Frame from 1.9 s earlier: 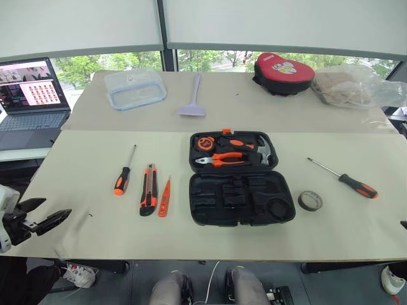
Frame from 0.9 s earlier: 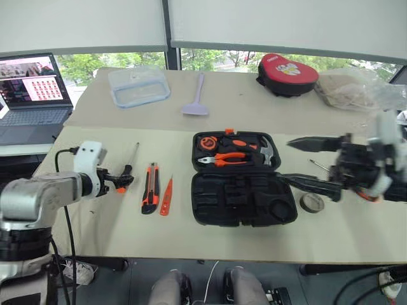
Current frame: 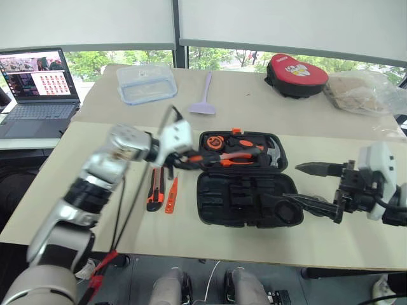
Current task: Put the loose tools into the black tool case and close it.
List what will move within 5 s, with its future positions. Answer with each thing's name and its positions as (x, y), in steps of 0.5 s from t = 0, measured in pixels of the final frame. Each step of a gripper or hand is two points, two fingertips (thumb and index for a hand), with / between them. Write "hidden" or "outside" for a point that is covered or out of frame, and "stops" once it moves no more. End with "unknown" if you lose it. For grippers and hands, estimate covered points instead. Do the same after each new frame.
small orange-black screwdriver: (219, 156) (234, 170) (241, 178) (239, 177) (238, 177) (237, 177) (234, 177) stops
large orange-black screwdriver: hidden hidden hidden hidden hidden (351, 182) (351, 182) (338, 182) (307, 182) (275, 182) (260, 184)
left gripper: (205, 154)/(205, 166) (223, 166)/(222, 174) (228, 174)/(227, 183) (234, 165)/(233, 172) (233, 170)/(231, 174) (235, 174)/(232, 179) (218, 174)/(214, 195) (208, 173)/(204, 204) (206, 172)/(202, 203) (205, 170)/(200, 202) (205, 169)/(201, 200)
right gripper: (294, 167)/(282, 194) (301, 167)/(286, 192) (302, 166)/(285, 190) (301, 166)/(284, 189) (301, 165)/(284, 189) (310, 178)/(291, 198) (356, 183)/(333, 197) (360, 184)/(340, 194) (326, 180)/(315, 192) (291, 177)/(290, 190) (273, 171)/(275, 190)

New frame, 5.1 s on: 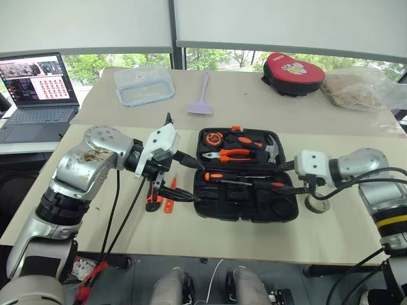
orange voltage tester pen: (169, 197) (169, 197) (169, 197) (169, 197) (169, 197) (169, 197) (169, 197) (172, 196) (172, 198) (174, 197) (177, 163)
orange-black utility knife: (153, 189) (153, 189) (153, 189) (153, 189) (153, 189) (153, 189) (153, 189) (153, 189) (154, 189) (152, 187) (147, 184)
left gripper: (205, 168)/(201, 200) (203, 166)/(199, 196) (202, 165)/(200, 194) (190, 165)/(195, 189) (176, 166)/(189, 182) (166, 172)/(184, 182) (167, 186)/(188, 196) (168, 189)/(185, 198) (167, 196)/(179, 205) (165, 196)/(174, 201) (173, 159)/(177, 166)
right gripper: (272, 170)/(273, 190) (256, 173)/(253, 180) (252, 179)/(251, 184) (250, 176)/(249, 189) (248, 171)/(246, 195) (246, 168)/(243, 199) (245, 171)/(240, 201) (245, 170)/(239, 200) (245, 168)/(240, 198) (247, 163)/(240, 193) (265, 176)/(258, 204)

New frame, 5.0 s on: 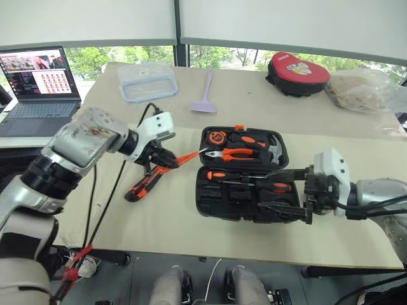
orange voltage tester pen: (177, 163) (213, 180) (225, 187) stops
left gripper: (173, 159)/(177, 166) (207, 175)/(209, 184) (219, 183)/(219, 191) (219, 183)/(219, 192) (214, 175)/(214, 190) (225, 173)/(224, 179) (225, 184)/(223, 188) (225, 184)/(224, 188) (226, 184)/(224, 188) (212, 175)/(211, 180) (176, 155)/(178, 162)
right gripper: (265, 176)/(258, 204) (266, 177)/(258, 205) (266, 177)/(256, 206) (265, 176)/(255, 204) (265, 176)/(255, 204) (267, 176)/(256, 203) (268, 176)/(257, 202) (267, 173)/(256, 199) (266, 171)/(256, 197) (262, 168)/(252, 193) (254, 163)/(246, 188)

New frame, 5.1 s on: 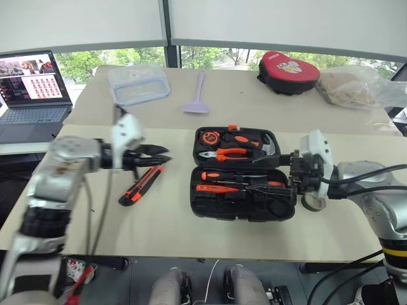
orange-black utility knife: (146, 183) (146, 183) (141, 184) (143, 182) (189, 172) (232, 202) (230, 207) stops
left gripper: (169, 151)/(172, 159) (87, 176)/(107, 193) (138, 170)/(153, 186) (141, 177)/(150, 187) (186, 165)/(191, 180) (227, 193)/(227, 208) (226, 196)/(225, 212) (225, 188)/(224, 204) (214, 196)/(211, 199) (220, 199)/(217, 202) (227, 203)/(223, 206)
right gripper: (252, 162)/(245, 187) (243, 163)/(241, 193) (242, 169)/(239, 199) (242, 175)/(238, 204) (269, 181)/(260, 209) (280, 181)/(267, 207) (278, 181)/(264, 207) stops

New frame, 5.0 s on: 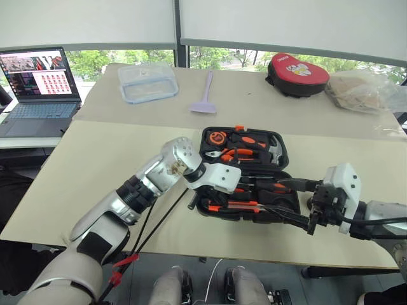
black tool case: (245, 175) (245, 175) (245, 175) (245, 175) (245, 175) (245, 175) (245, 175) (245, 175) (245, 175) (245, 180) (244, 201)
small orange-black screwdriver: (232, 177) (232, 177) (232, 177) (232, 177) (232, 177) (232, 177) (232, 177) (232, 177) (232, 177) (232, 182) (230, 202)
large orange-black screwdriver: (258, 185) (258, 185) (258, 185) (258, 185) (258, 185) (258, 185) (258, 185) (258, 185) (258, 185) (258, 190) (259, 211)
orange voltage tester pen: (222, 189) (222, 189) (222, 189) (222, 189) (222, 189) (222, 189) (222, 189) (222, 189) (222, 189) (222, 194) (220, 217)
orange-black utility knife: (233, 206) (233, 206) (233, 206) (233, 206) (233, 206) (233, 206) (233, 206) (233, 206) (233, 206) (233, 212) (232, 237)
roll of black tape: (316, 203) (316, 203) (316, 203) (318, 200) (321, 196) (292, 194) (284, 205) (284, 207) (284, 207) (284, 213) (287, 237)
left gripper: (227, 203)/(223, 206) (230, 185)/(227, 192) (206, 177)/(202, 200) (192, 180)/(188, 212) (193, 180)/(190, 213) (195, 182)/(191, 216) (194, 180)/(191, 213) (192, 175)/(190, 207) (193, 175)/(192, 194) (194, 184)/(194, 187) (183, 206)/(184, 211)
right gripper: (277, 181)/(263, 207) (298, 186)/(282, 209) (327, 192)/(309, 211) (330, 195)/(316, 209) (317, 197)/(309, 204) (285, 198)/(279, 204) (280, 206)/(273, 222) (285, 196)/(278, 224) (292, 186)/(287, 204) (296, 188)/(295, 191) (302, 208)/(300, 214)

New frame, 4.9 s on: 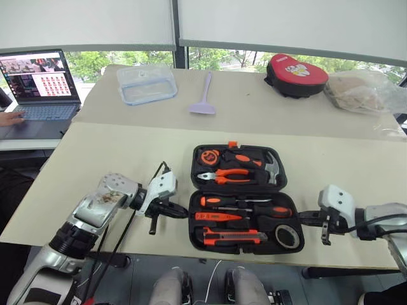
black tool case: (244, 200) (242, 202) (243, 203) (242, 198) (239, 177) (236, 159) (234, 174) (229, 195) (235, 194) (234, 185) (236, 183)
small orange-black screwdriver: (230, 201) (228, 203) (229, 204) (228, 200) (226, 185) (223, 172) (223, 180) hidden hidden hidden hidden
large orange-black screwdriver: (259, 210) (258, 212) (258, 213) (257, 209) (254, 192) (250, 179) (249, 189) hidden hidden hidden hidden
orange voltage tester pen: (220, 217) (218, 220) (219, 221) (218, 216) (216, 199) (214, 185) (211, 193) hidden hidden hidden hidden
orange-black utility knife: (232, 236) (231, 240) (231, 241) (230, 236) (228, 216) (224, 201) (221, 210) hidden hidden hidden hidden
roll of black tape: (287, 237) (286, 238) (287, 239) (284, 235) (279, 214) (273, 200) (271, 212) hidden hidden hidden hidden
left gripper: (189, 212)/(188, 216) (162, 183)/(169, 193) (191, 160)/(198, 164) (193, 160)/(195, 164) (189, 143)/(190, 147) (188, 130)/(189, 134) (179, 146)/(184, 153) (149, 174)/(167, 191) (164, 157)/(168, 169) (192, 170)/(191, 175) (230, 172)/(229, 176)
right gripper: (298, 215)/(298, 220) (318, 183)/(308, 193) (293, 156)/(277, 163) (276, 156)/(273, 159) (278, 137)/(276, 141) (284, 126)/(283, 131) (290, 151)/(285, 159) (287, 213)/(275, 235) (269, 233)/(268, 240) (266, 200)/(264, 202) (275, 198)/(273, 200)
human hand: (11, 113)/(24, 113) (11, 123)/(20, 126) (14, 124)/(23, 128) (12, 125)/(24, 130) (10, 125)/(18, 128) (5, 128)/(14, 132) (7, 130)/(18, 134) (11, 129)/(23, 134) (17, 121)/(29, 127) (10, 124)/(22, 129) (11, 123)/(24, 128)

